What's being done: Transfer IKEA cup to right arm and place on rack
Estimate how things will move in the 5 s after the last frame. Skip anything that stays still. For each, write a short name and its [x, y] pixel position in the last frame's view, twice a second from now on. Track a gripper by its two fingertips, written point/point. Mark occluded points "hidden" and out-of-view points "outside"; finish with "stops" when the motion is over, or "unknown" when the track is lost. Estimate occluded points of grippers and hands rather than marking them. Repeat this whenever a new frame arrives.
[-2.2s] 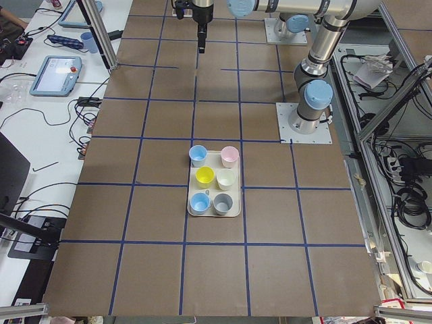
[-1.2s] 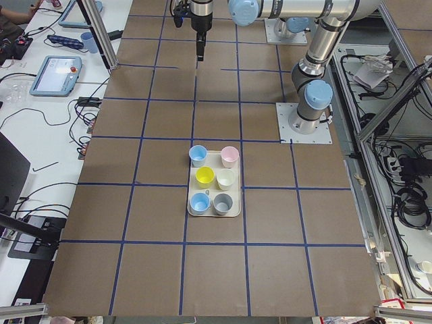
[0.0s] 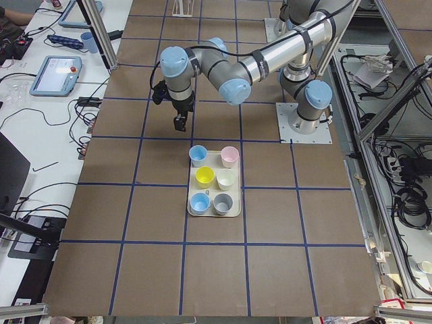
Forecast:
light blue cup: [198, 155] [198, 155] [198, 155] [198, 155] [198, 156] [197, 156] [196, 154] [195, 140] [196, 98] [197, 48] [197, 20]
robot's left gripper: [184, 129]/[191, 112] [180, 157]/[190, 140] [179, 169]/[190, 153] [184, 170]/[194, 154] [186, 172]/[197, 156] [189, 169]/[196, 159] [192, 164]/[193, 163] [190, 150]/[190, 149] [193, 105]/[193, 104] [195, 47]/[195, 46] [197, 10]/[197, 10]

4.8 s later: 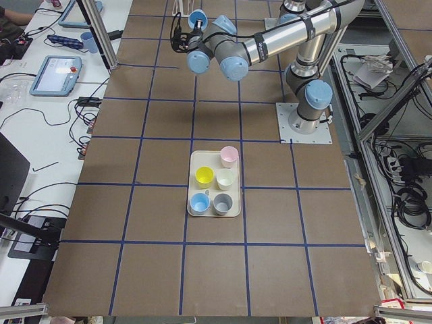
robot's left gripper: [196, 27]/[196, 27] outside outside outside outside outside outside outside outside outside outside

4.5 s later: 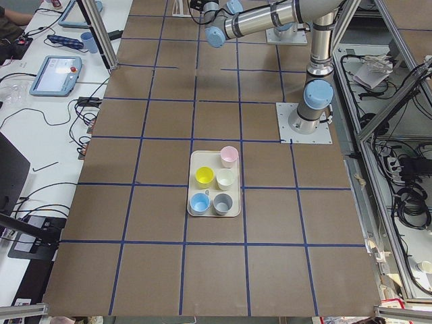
robot's left gripper: outside outside outside outside [198, 9]/outside [198, 34]/[200, 17] [193, 62]/[196, 43] [192, 68]/[195, 52] [191, 54]/[194, 42] stops

